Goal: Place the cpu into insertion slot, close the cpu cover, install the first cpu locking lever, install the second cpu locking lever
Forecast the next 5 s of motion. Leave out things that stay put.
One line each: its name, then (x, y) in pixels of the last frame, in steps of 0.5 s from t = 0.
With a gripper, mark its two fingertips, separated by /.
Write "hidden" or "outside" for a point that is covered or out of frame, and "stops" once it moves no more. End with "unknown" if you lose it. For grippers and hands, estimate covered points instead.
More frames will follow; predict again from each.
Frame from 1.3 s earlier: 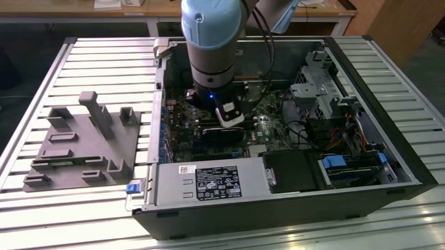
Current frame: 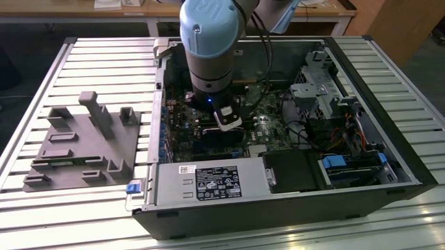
gripper: (214, 118)/(214, 118) (214, 119)/(213, 119) (213, 120)/(213, 120) (213, 120)/(213, 120) (213, 119)/(213, 119) (213, 116)/(213, 116) (213, 112)/(213, 112) (213, 109)/(213, 109) (214, 110)/(214, 110) (217, 111)/(216, 111) (218, 111)/(218, 111)

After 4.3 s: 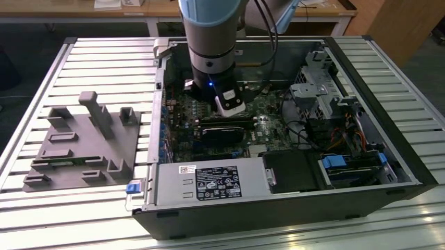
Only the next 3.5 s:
gripper: (216, 111)/(215, 111) (217, 111)/(217, 111) (220, 110)/(219, 110) (224, 108)/(224, 108) (227, 106)/(226, 106) (229, 104)/(229, 104) stops

